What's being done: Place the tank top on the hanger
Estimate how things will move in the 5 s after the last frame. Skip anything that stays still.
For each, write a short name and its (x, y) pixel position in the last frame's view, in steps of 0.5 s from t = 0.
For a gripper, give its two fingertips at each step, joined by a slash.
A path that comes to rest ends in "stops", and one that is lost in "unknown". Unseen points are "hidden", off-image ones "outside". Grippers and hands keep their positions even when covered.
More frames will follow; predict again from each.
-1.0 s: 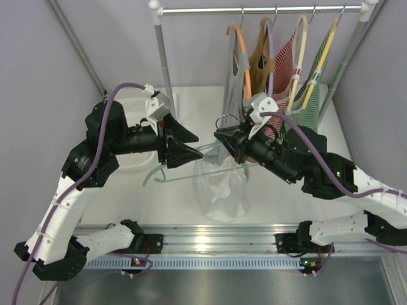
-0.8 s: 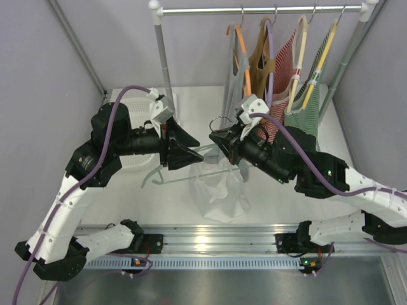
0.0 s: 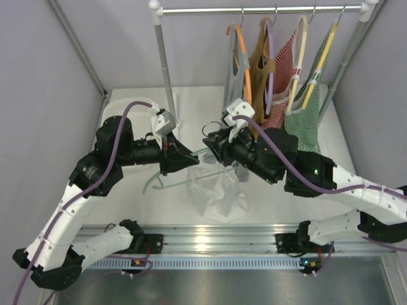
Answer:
mint green hanger: (196, 164) (196, 164) (196, 161) (195, 160) (192, 155) (187, 142) (176, 145) (170, 156) (161, 143) (176, 100) (180, 73)
white tank top: (217, 190) (216, 190) (216, 188) (215, 187) (213, 183) (205, 175) (181, 171) (180, 183) (176, 175) (181, 139) (189, 110)
orange hanger: (242, 64) (242, 64) (242, 64) (242, 64) (242, 64) (240, 63) (234, 63) (231, 62) (232, 62) (236, 64) (241, 64)
robot's left gripper: (198, 158)/(199, 160) (196, 159)/(197, 161) (195, 157)/(196, 159) (193, 155)/(194, 157) (187, 151)/(188, 154) (173, 140)/(175, 142) (161, 146)/(163, 148) (162, 154)/(164, 155) (155, 138)/(158, 139) (173, 93)/(176, 94) (176, 64)/(179, 64)
robot's right gripper: (204, 138)/(208, 135) (212, 142)/(224, 133) (219, 149)/(229, 142) (220, 148)/(221, 147) (229, 143)/(229, 143) (220, 141)/(232, 134) (230, 128)/(246, 121) (246, 123)/(262, 117) (248, 125)/(265, 119) (252, 126)/(268, 121) (259, 126)/(274, 121)

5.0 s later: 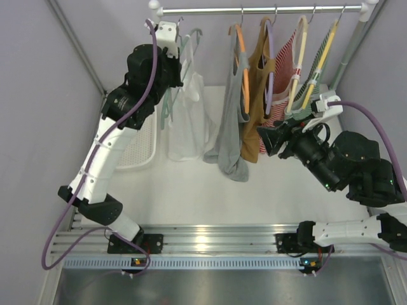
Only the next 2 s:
mint green hanger: (180, 74) (183, 64) (186, 65) stops
white tank top: (189, 111) (190, 98) stops
robot's left gripper: (176, 65)/(179, 65) (178, 51)/(182, 52) (181, 52)/(184, 52) (177, 50)/(191, 52) (155, 59)/(174, 61)
robot's right gripper: (258, 126)/(273, 121) (261, 129)/(276, 124) (260, 132)/(275, 128) (258, 134)/(272, 130) (255, 141)/(272, 135)

